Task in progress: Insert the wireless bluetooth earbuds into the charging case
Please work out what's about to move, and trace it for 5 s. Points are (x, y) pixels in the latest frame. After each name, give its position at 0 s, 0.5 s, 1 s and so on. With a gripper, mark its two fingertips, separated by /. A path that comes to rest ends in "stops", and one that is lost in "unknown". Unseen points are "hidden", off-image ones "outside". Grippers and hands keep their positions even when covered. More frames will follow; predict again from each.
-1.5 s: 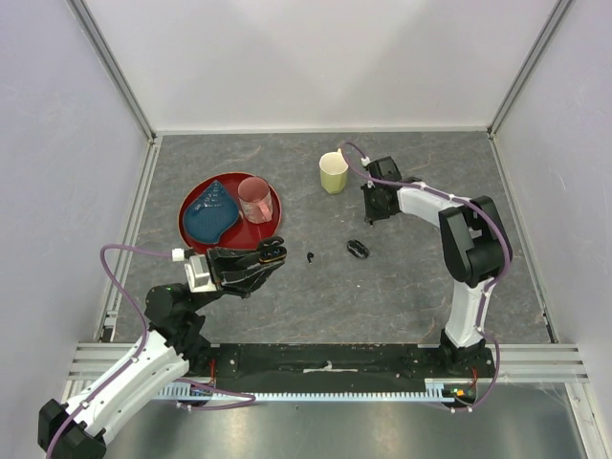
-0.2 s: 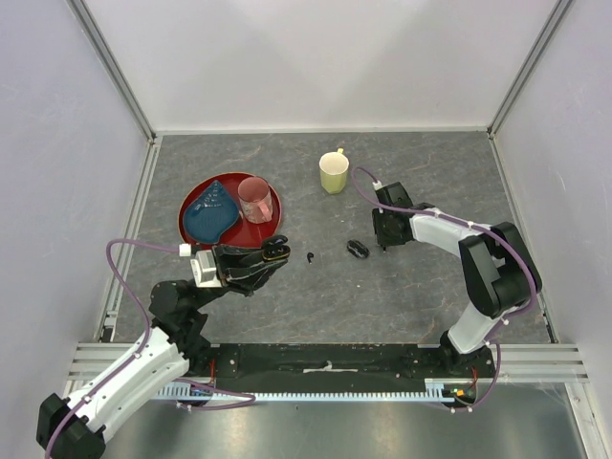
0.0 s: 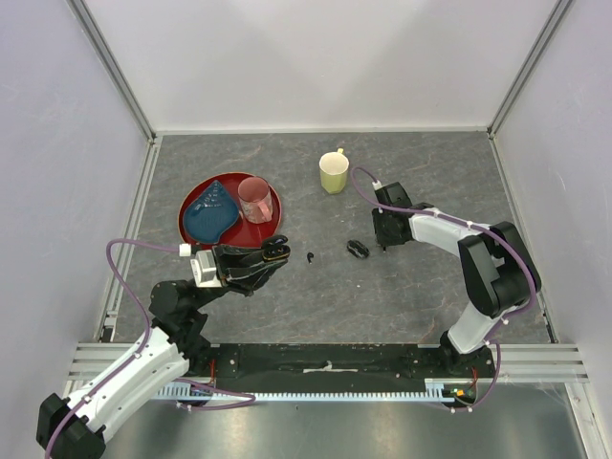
black wireless earbud: (383, 248) (383, 248) (383, 248) (383, 248) (382, 249) (382, 249) hidden (349, 206) (316, 218) (292, 234) (283, 238)
robot's right gripper: (380, 244)/(388, 243) (381, 243)/(388, 243) (381, 243)/(387, 243) (379, 243)/(388, 243) (380, 243)/(386, 243) (380, 243)/(385, 243) (374, 214)/(378, 213) (349, 197)/(354, 195) (316, 213)/(320, 210) (290, 232)/(294, 228) (283, 233)/(288, 229)

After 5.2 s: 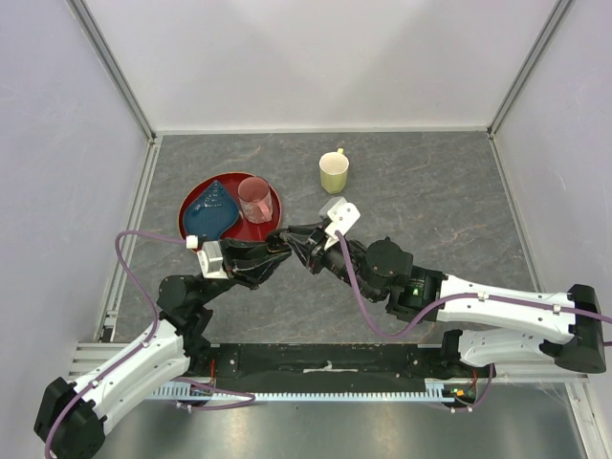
robot's right gripper: (283, 231)/(287, 227) (281, 233)/(285, 228) (282, 236)/(286, 231) (283, 238)/(287, 234) (279, 237)/(283, 233) (279, 239)/(283, 235) (279, 240)/(283, 235) (280, 240)/(284, 235) (279, 242)/(283, 237) (274, 245)/(285, 232) (298, 211)/(328, 193)

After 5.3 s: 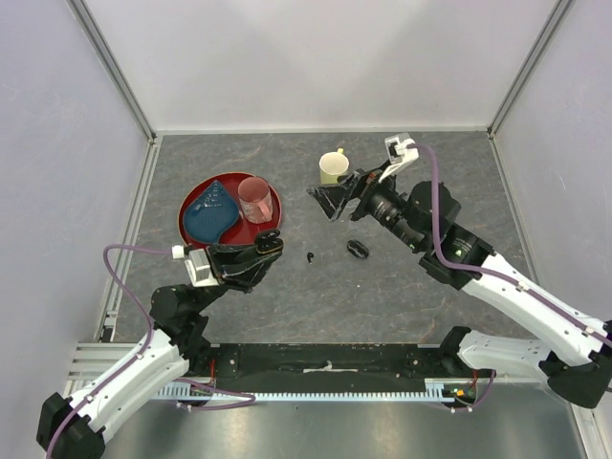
black charging case with gold rim: (269, 242) (262, 244) (260, 244) (257, 246) (254, 247) stops
robot's left gripper: (277, 242)/(280, 250) (269, 244)/(273, 252) (269, 243)/(273, 251) (264, 244)/(268, 252) (262, 245)/(267, 252) stops
robot's right gripper: (310, 187)/(337, 178) (322, 207)/(346, 216) (314, 234)/(345, 235) (309, 242)/(336, 245) (308, 251)/(325, 253) (305, 251)/(319, 252) stops

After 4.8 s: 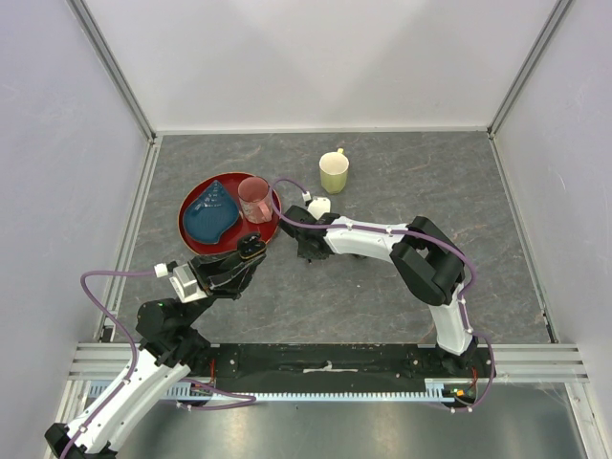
black charging case with gold rim: (251, 246) (251, 245) (251, 245) (251, 244) (251, 244) (252, 243) (253, 243) (253, 243) (255, 242) (258, 239) (261, 237)
black wireless earbud: (310, 258) (309, 260) (308, 260) (308, 260) (308, 260) (317, 269) (322, 276) (324, 279) (326, 268) (329, 240) (327, 219)
robot's left gripper: (259, 244)/(264, 251) (258, 244)/(263, 251) (258, 243)/(263, 250) (258, 243)/(263, 250) (258, 243)/(263, 250) (260, 242)/(265, 249) (261, 242)/(266, 249) (261, 242)/(266, 249) (261, 242)/(266, 249) (261, 241)/(266, 248) (269, 237)/(275, 243)
robot's right gripper: (309, 252)/(317, 253) (309, 253)/(316, 253) (308, 254)/(315, 254) (309, 254)/(315, 254) (310, 253)/(314, 253) (318, 263)/(322, 263) (324, 274)/(329, 274) (322, 274)/(330, 274) (325, 274)/(329, 274) (330, 246)/(335, 246) (333, 206)/(337, 207)

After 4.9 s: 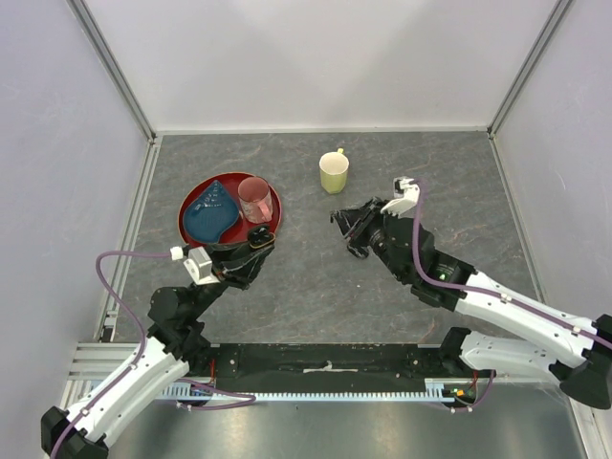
black wireless earbud: (332, 217) (302, 227) (273, 236) (264, 239) (262, 238) (260, 237) (259, 238) (258, 241) (259, 244) (259, 245) hidden
robot's right gripper: (335, 210)/(338, 211) (309, 210)/(312, 209) (274, 234)/(278, 231) (265, 237)/(269, 234) (265, 235)/(269, 233) (262, 234)/(266, 232) (261, 235)/(265, 233) (261, 240)/(265, 238) stops

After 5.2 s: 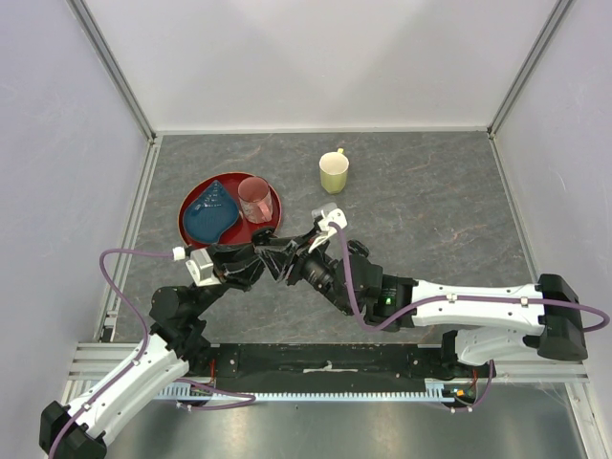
black charging case with gold rim: (264, 239) (267, 242) (274, 249) (285, 251) (289, 252) (288, 246) (300, 233) (318, 249) (336, 265) (341, 267) (341, 268)
robot's left gripper: (272, 239)/(276, 246) (269, 238)/(274, 245) (281, 248)/(285, 256) (294, 252)/(297, 261) (297, 252)/(299, 261) (294, 243)/(297, 251) (304, 235)/(307, 240) (323, 251)/(327, 252) (341, 271)/(346, 271) stops
robot's right gripper: (258, 245)/(271, 238) (263, 232)/(287, 220) (285, 197)/(316, 190) (281, 229)/(308, 218) (286, 233)/(312, 225) (286, 235)/(312, 226) (329, 214)/(359, 218) (360, 208)/(389, 218) stops

